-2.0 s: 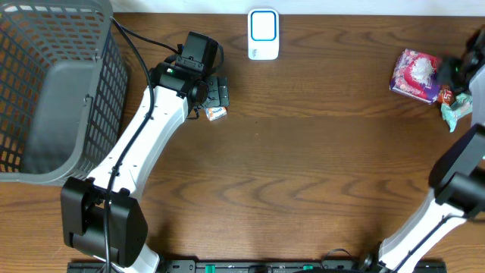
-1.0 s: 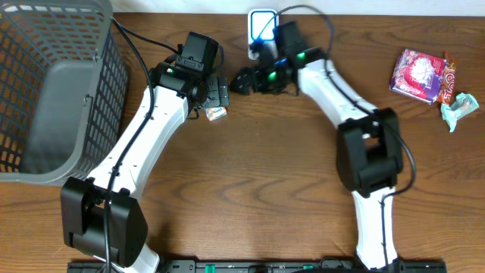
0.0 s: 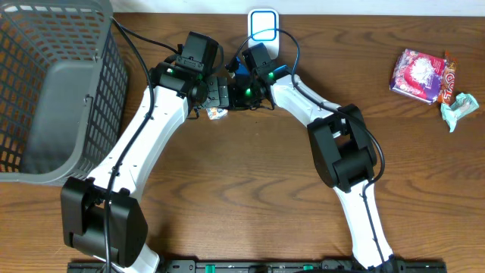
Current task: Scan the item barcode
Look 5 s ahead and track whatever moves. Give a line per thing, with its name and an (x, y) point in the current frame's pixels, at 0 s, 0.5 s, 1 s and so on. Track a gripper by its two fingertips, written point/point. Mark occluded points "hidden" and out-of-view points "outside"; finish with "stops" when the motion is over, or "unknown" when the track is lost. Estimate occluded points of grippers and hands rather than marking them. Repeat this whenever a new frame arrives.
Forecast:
small orange and white packet: (217, 107) (255, 93) (289, 24) hidden hidden (456, 93) stops
robot's right gripper: (220, 106)/(220, 106) (262, 92)/(262, 92) (298, 33)/(298, 33) (277, 26)/(277, 26) (394, 33)/(394, 33) (471, 80)/(471, 81) (458, 86)/(477, 98) (474, 72)/outside (367, 131)/(407, 150) (345, 166)/(383, 181) (337, 149)/(374, 158)

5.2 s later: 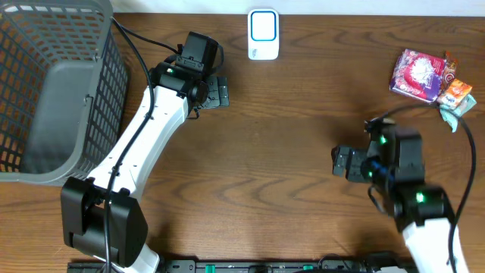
robot's left gripper: (182, 96)/(219, 93) (182, 96)/(219, 93) (182, 96)/(219, 93) (182, 96)/(219, 93) (182, 96)/(219, 93) (182, 96)/(219, 93) (182, 96)/(219, 93) (181, 96)/(219, 94) (177, 102)/(215, 102) (156, 134)/(196, 141) (140, 150)/(183, 157)
robot's right gripper: (333, 150)/(371, 153) (326, 161)/(363, 152) (330, 157)/(369, 150) (348, 155)/(389, 154) stops

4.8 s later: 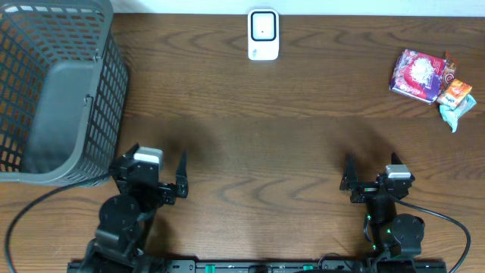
robot's left gripper: (141, 145)/(185, 153) (135, 145)/(178, 151) (119, 143)/(164, 145) (127, 154)/(167, 155) stops

